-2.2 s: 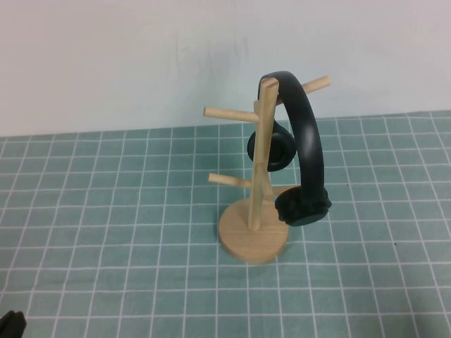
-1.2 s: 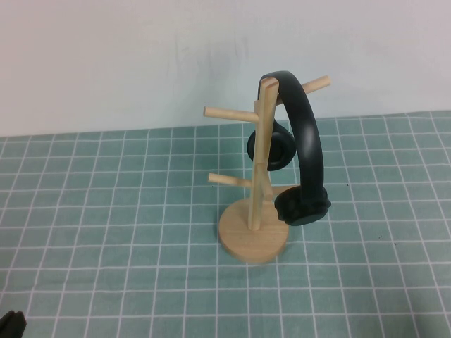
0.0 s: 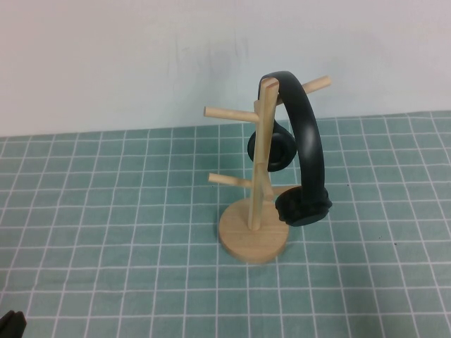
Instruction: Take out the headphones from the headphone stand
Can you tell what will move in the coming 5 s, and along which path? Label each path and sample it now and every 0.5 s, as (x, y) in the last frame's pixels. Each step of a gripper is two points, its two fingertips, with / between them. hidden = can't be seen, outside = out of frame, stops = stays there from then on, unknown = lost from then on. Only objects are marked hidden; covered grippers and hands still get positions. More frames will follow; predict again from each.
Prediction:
black headphones: (295, 151) (295, 151) (295, 151) (295, 151) (295, 151) (295, 151) (295, 152) (305, 150) (349, 122) (414, 99) (439, 215)
robot's right gripper: outside outside outside (403, 135)/(403, 135) (337, 150)/(346, 146) (305, 138)/(319, 136) (287, 140)/(299, 139) (293, 137)/(295, 137) (293, 119)/(295, 118) (395, 63)/(400, 62) (382, 187)/(386, 189)

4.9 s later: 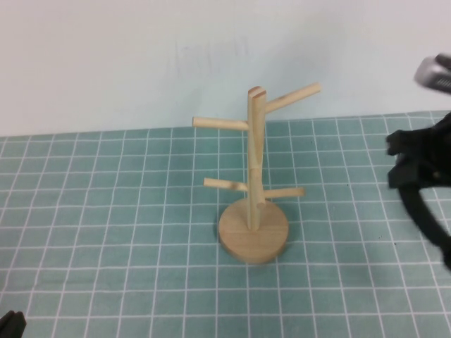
black headphones: (444, 208) (420, 243) (412, 249) (406, 249) (401, 249) (396, 249) stops
robot's right gripper: (392, 182)/(397, 183) (363, 201)/(367, 203) (357, 208)/(363, 211) (391, 214)/(405, 213) (413, 210)/(413, 210) (442, 261)/(442, 261) outside outside outside outside outside

